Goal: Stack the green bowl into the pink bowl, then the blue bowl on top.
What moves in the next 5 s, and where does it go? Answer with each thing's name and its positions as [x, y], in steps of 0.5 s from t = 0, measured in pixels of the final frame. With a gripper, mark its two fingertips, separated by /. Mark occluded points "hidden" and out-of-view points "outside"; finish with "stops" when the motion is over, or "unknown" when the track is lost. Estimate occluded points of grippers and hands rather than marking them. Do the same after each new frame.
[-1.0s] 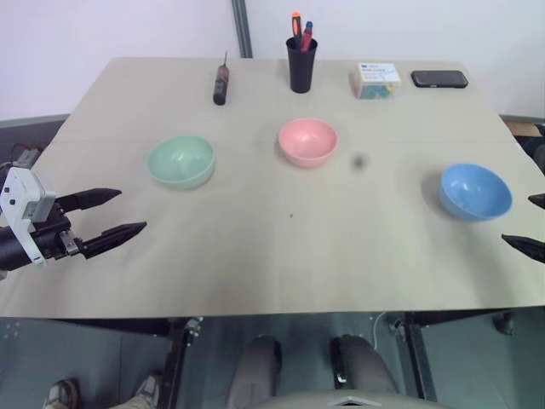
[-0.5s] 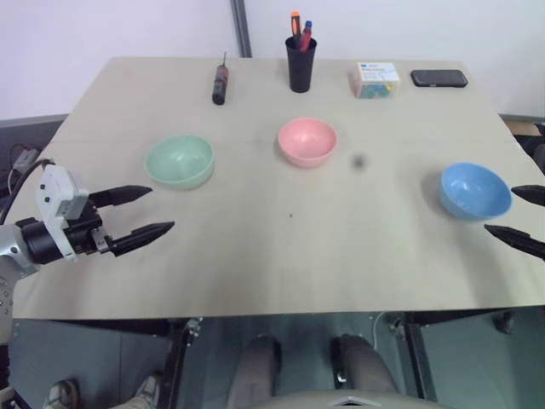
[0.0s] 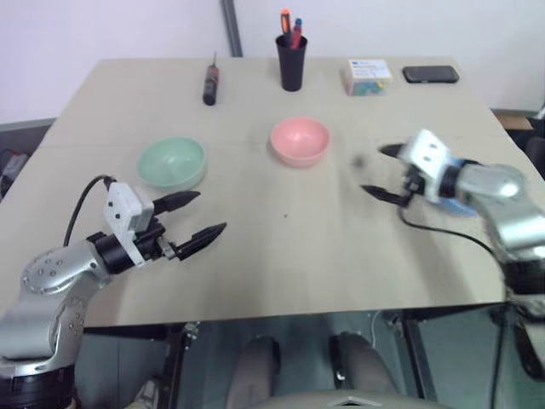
pink bowl: [300, 141] [300, 141] [298, 141] [293, 141] [305, 154] [325, 178] [333, 184] [340, 185] [347, 185] [342, 182] [333, 183]
green bowl: [171, 164] [171, 164] [170, 165] [167, 166] [166, 166] [169, 166] [187, 155] [215, 138] [243, 122] [326, 161] [334, 176]
blue bowl: [469, 187] [469, 187] [467, 186] [463, 184] [463, 184] [465, 185] [471, 188] [479, 191] [486, 194] [478, 189] [469, 186]
left gripper: [201, 193]/[227, 223] [182, 210]/[217, 238] [175, 211]/[213, 238] [183, 209]/[220, 237] [180, 205]/[217, 233] [177, 195]/[215, 223] [191, 179]/[223, 203] [222, 164]/[241, 181] [252, 150]/[260, 159] [323, 172]/[321, 186] [321, 158]/[313, 193]
right gripper: [378, 150]/[359, 186] [303, 147]/[298, 179] [297, 157]/[299, 168] [299, 151]/[298, 165] [310, 172]/[312, 185] [328, 202]/[333, 221] [338, 196]/[337, 228] [350, 181]/[340, 218] [363, 167]/[343, 209] [412, 184]/[379, 219] [463, 182]/[425, 209]

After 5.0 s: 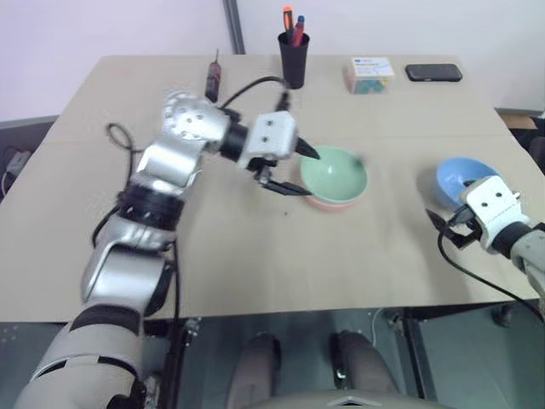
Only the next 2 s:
green bowl: [334, 176] [338, 176] [336, 176] [341, 176] [345, 177]
blue bowl: [469, 186] [473, 185] [437, 142] [351, 164] [347, 173]
left gripper: [321, 158]/[313, 193] [256, 187]/[265, 226] [244, 188]/[258, 229] [252, 179]/[269, 220] [245, 188]/[267, 224]
right gripper: [463, 182]/[425, 209] [446, 194]/[437, 202] [423, 163]/[404, 170] [339, 179]/[330, 193] [358, 147]/[334, 187]

